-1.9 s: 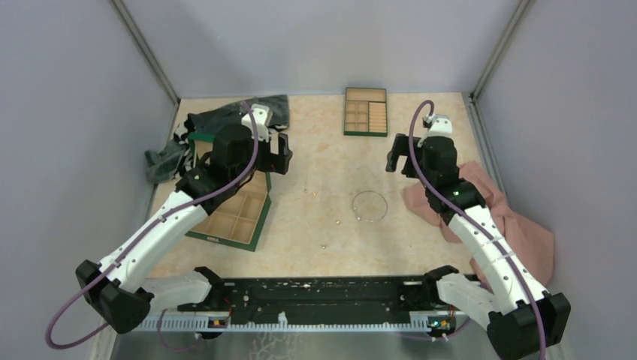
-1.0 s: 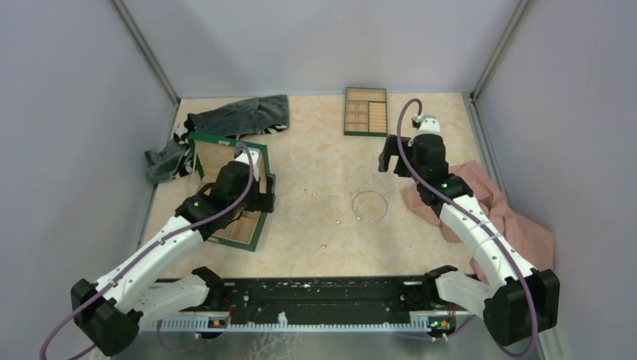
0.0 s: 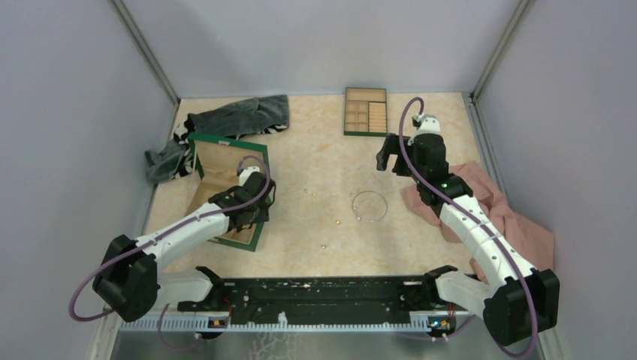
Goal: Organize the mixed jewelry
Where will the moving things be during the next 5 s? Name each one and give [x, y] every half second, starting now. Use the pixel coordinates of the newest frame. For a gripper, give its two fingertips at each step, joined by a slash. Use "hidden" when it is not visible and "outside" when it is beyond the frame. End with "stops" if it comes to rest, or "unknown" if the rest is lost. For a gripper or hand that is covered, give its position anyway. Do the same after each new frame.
large green hinged jewelry box: [229, 193] [226, 196] [245, 165] [244, 160] stops
robot's left gripper: [252, 215]/[263, 214] [271, 204]/[271, 204] [288, 168]/[288, 168] [281, 157]/[283, 156] [286, 156]/[305, 150] [284, 191]/[306, 195] [282, 172]/[307, 178] [268, 167]/[295, 173] [265, 171]/[292, 177] [263, 171]/[291, 176] [259, 172]/[287, 176]
robot's right gripper: [379, 155]/[408, 158] [378, 155]/[408, 158] [386, 159]/[416, 162] [390, 168]/[420, 171] [388, 167]/[419, 170] [385, 172]/[414, 176] [381, 163]/[408, 174] [368, 140]/[390, 157] [364, 163]/[386, 178] [336, 147]/[362, 150] [339, 123]/[363, 123]

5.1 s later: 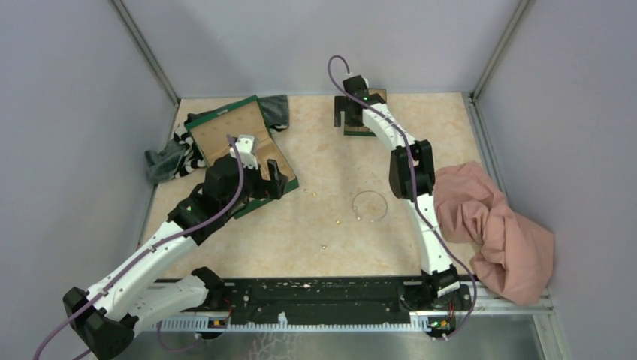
small green compartment tray: [365, 111] [365, 117] [367, 153] [365, 159] stops
robot's right gripper: [340, 126]/[364, 125] [337, 134]/[361, 133] [337, 172]/[362, 174] [342, 153]/[369, 151] [346, 211]/[361, 207] [333, 226]/[346, 220] [334, 222]/[340, 219] [336, 221]/[340, 220] [335, 220]/[336, 219] [331, 200]/[332, 200] [339, 178]/[340, 179]

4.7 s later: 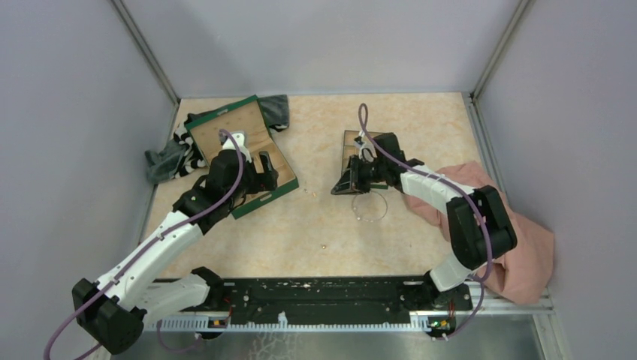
robot's right gripper: [332, 191]/[334, 192] [349, 169]/[349, 170] [365, 146]/[367, 147] [364, 149]/[366, 150] [358, 149]/[365, 153] [341, 182]/[349, 181] [327, 236]/[335, 231] [322, 246]/[329, 240] [321, 246]/[326, 242] [326, 243]/[327, 242] [335, 215]/[337, 214]

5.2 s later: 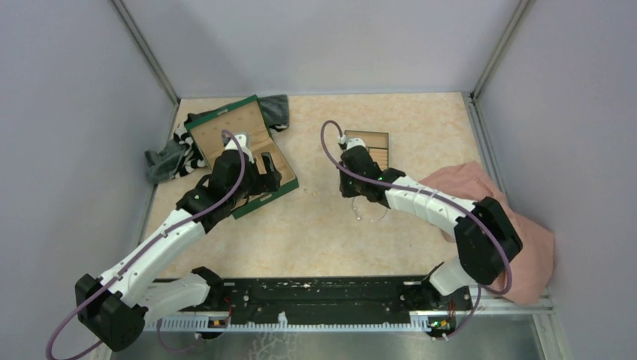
robot's left gripper: [252, 178]/[280, 175] [251, 178]/[279, 175] [255, 179]/[282, 177] [255, 181]/[282, 179] [238, 184]/[264, 177] stops
robot's right gripper: [342, 188]/[343, 188] [350, 177]/[351, 177] [345, 176]/[352, 175] [333, 172]/[339, 171] [312, 193]/[320, 190] [312, 195]/[317, 193] stops

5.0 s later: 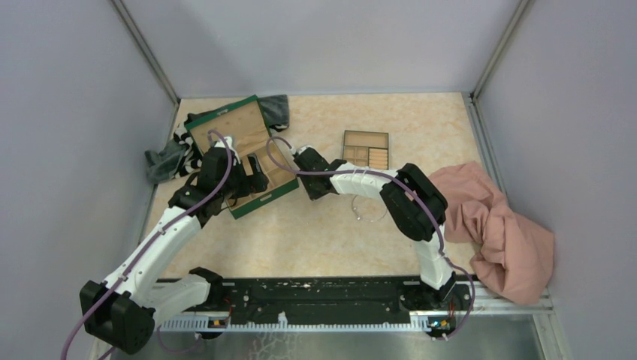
robot's left gripper: [240, 186]/[267, 180] [240, 186]/[267, 180] [242, 185]/[268, 179] [251, 184]/[276, 181] [258, 184]/[282, 185] [258, 186]/[282, 188] [265, 192]/[291, 193] [267, 191]/[293, 193] [292, 193]/[312, 194] [304, 192]/[312, 190] [305, 190]/[309, 189]
robot's right gripper: [314, 194]/[315, 194] [320, 197]/[321, 197] [330, 191]/[330, 191] [328, 183]/[328, 183] [324, 172]/[324, 172] [337, 160]/[338, 160] [352, 176]/[352, 177] [348, 179]/[352, 179] [358, 158]/[365, 159] [367, 172]/[375, 173] [369, 173]/[377, 173]

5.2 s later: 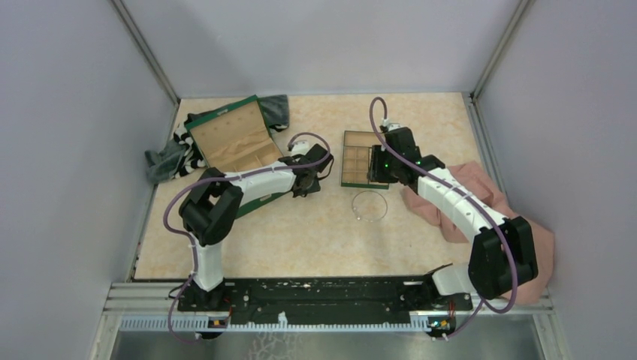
robot's left gripper: [302, 190]/[312, 188] [276, 161]/[294, 157] [230, 174]/[250, 165] [210, 177]/[232, 165] [202, 180]/[228, 165] [205, 180]/[231, 165] [207, 181]/[233, 166] stops
robot's right gripper: [369, 175]/[376, 176] [329, 184]/[341, 179] [309, 190]/[320, 182] [304, 190]/[313, 183] [304, 186]/[308, 183] [309, 183]/[310, 182] [319, 185]/[321, 185] [318, 190]/[326, 186] [320, 191]/[325, 187] stops

